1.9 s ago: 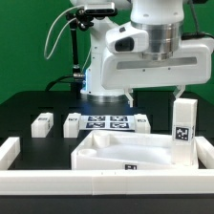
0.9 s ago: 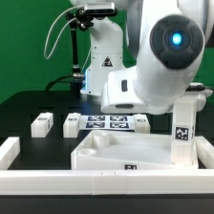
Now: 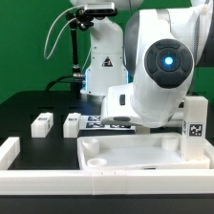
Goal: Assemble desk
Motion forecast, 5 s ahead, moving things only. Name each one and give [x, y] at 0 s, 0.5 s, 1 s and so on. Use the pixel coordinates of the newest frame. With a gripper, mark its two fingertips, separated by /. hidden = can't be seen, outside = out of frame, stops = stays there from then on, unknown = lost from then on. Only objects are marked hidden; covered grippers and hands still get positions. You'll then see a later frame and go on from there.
white desk leg: [142, 125] [143, 125] [144, 125] [133, 102] [132, 100] [122, 85] [115, 85] [108, 89] [101, 94] [101, 108] [95, 121]
gripper: [131, 126]/[159, 127] [136, 127]/[153, 127] [138, 127]/[150, 127] [130, 102]/[144, 102] [124, 103]/[138, 102] [110, 70]/[125, 67] [107, 74]/[122, 72] [89, 54]/[107, 51] [94, 78]/[113, 77] [98, 88]/[116, 87] [86, 102]/[103, 102]

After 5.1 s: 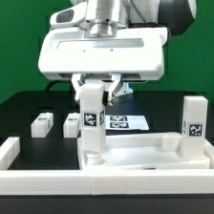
white desk top: [141, 156] [141, 156] [141, 156] [141, 156] [140, 156] [140, 156] [140, 156] [141, 156] [143, 157] [149, 158] [149, 158]
white desk leg: [195, 129] [195, 129] [193, 129] [193, 129] [192, 129] [192, 129] [192, 129] [192, 129] [195, 130] [203, 132] [203, 132]
white desk leg: [93, 123] [96, 126] [93, 131] [95, 131] [98, 131] [98, 131] [95, 131] [91, 130] [91, 130] [98, 131] [101, 132]
gripper: [85, 103]/[103, 103] [88, 106]/[106, 107] [86, 112]/[103, 113] [78, 112]/[112, 114] [75, 112]/[115, 114] [81, 106]/[121, 106] [73, 116]/[112, 114] [77, 115]/[97, 115] [82, 115]/[93, 116] [96, 116]/[95, 119] [93, 112]/[111, 116]

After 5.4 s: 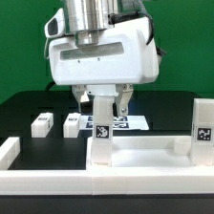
gripper: [88, 113]/[117, 115] [93, 115]/[134, 115] [98, 115]/[114, 116] [111, 115]/[116, 119] [114, 115]/[115, 120] [97, 115]/[127, 119] [77, 114]/[119, 113] [89, 114]/[107, 115] [89, 114]/[98, 116] [94, 114]/[95, 117] [89, 111]/[117, 116]

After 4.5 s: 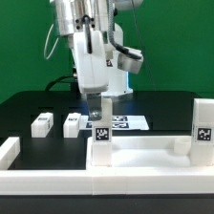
gripper: [94, 114]/[95, 117] [89, 111]/[117, 116] [81, 114]/[120, 114] [88, 115]/[116, 114] [95, 114]/[111, 116] [104, 115]/[106, 118] [104, 112]/[108, 119] [90, 114]/[115, 117] [85, 119]/[122, 118] [93, 118]/[107, 120] [100, 117]/[99, 121]

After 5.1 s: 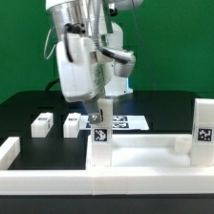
white desk top: [149, 158] [147, 158] [147, 158] [147, 158] [147, 158] [147, 158] [147, 158] [147, 158] [146, 158] [142, 158] [137, 157]
white desk leg: [204, 132] [201, 132] [201, 132] [201, 132] [201, 132] [201, 132] [201, 132] [201, 132] [200, 132] [195, 131] [190, 130]
white desk leg: [102, 134] [100, 134] [100, 134] [100, 134] [100, 134] [100, 134] [100, 134] [100, 134] [99, 134] [95, 134] [90, 134]
gripper: [100, 117]/[97, 121] [102, 116]/[94, 122] [120, 83]/[108, 88] [127, 81]/[118, 86] [136, 93]/[132, 104] [140, 101]/[138, 112] [141, 127]/[140, 141] [145, 135]/[145, 148] [145, 139]/[145, 144] [145, 141]/[145, 142] [144, 140]/[144, 142]

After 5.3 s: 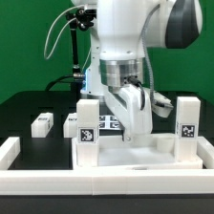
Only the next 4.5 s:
white desk top: [134, 156] [135, 153] [136, 149] [134, 145] [133, 143] [142, 147] stops
white desk leg: [187, 129] [172, 120] [157, 111] [142, 106] [130, 104] [130, 106] stops
white desk leg: [88, 134] [122, 131] [157, 128] [173, 124] [178, 120] [188, 122] stops
gripper: [124, 139]/[125, 140] [113, 136]/[115, 137] [98, 136]/[101, 136] [94, 139]/[97, 139] [96, 143]/[98, 142] [111, 148]/[113, 147] [106, 147]/[107, 147] [95, 159]/[116, 150] [92, 162]/[118, 151] [99, 159]/[111, 154]

